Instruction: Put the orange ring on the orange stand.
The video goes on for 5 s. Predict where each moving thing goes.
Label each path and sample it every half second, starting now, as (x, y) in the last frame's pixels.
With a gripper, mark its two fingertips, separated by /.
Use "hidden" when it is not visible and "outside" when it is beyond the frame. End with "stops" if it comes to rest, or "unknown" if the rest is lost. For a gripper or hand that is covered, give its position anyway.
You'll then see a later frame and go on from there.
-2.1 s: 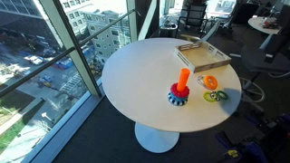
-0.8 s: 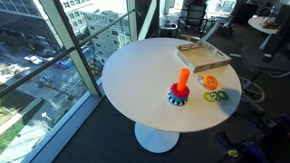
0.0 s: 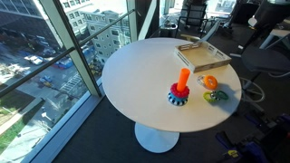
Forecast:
gripper: (253, 47)/(239, 54) (238, 56)/(225, 62) (231, 61)/(218, 66) (231, 61)/(218, 66) (228, 69)/(215, 74) (220, 74)/(207, 79) (215, 78)/(204, 82) (212, 80)/(200, 84) (209, 82)/(201, 85) (207, 83)/(204, 84) (207, 82)/(204, 83)

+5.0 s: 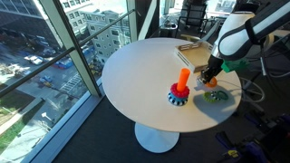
orange ring: (209, 81) (210, 76) (210, 69) (210, 63) (206, 60) (203, 59) (202, 59) (201, 60) (197, 62) (192, 65) (189, 66)
gripper: (207, 82)/(204, 83) (207, 78)/(204, 79) (208, 71)/(206, 72) (209, 65)/(207, 66) (204, 62)/(202, 64) (201, 61)/(199, 63) (200, 62)/(199, 64) (200, 62)/(198, 65) (196, 65)/(194, 67) (191, 66)/(190, 69) (188, 69)/(187, 71)

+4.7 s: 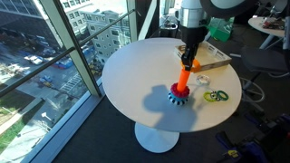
orange ring: (191, 65) (187, 67) (186, 67) (188, 67) (189, 68) (189, 69) (190, 70) (189, 73) stops
gripper: (190, 67)/(189, 70) (187, 69)/(185, 71) (185, 69)/(184, 71) (185, 70)/(184, 73) (189, 70)/(187, 73) (189, 71)/(188, 73) (189, 73)/(187, 75) (189, 74)/(187, 76) (189, 73)/(186, 78) (191, 68)/(184, 80) (186, 66)/(180, 78)

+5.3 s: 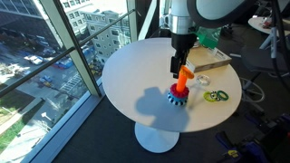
gripper: (184, 65)/(177, 77) (183, 64)/(176, 76) (187, 63)/(180, 76) (188, 66)/(181, 80) (185, 69)/(178, 82) (184, 71)/(177, 84) (184, 71)/(177, 84) (181, 69)/(174, 81) (181, 69)/(174, 82) stops

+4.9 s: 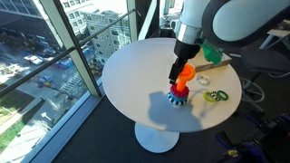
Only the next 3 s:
orange ring: (187, 72) (186, 72) (181, 87) stops
gripper: (180, 71)/(173, 83) (179, 69)/(172, 81) (182, 65)/(173, 76) (189, 66)/(181, 77) (206, 62)/(198, 74) (230, 59)/(219, 71) (250, 58)/(235, 69)

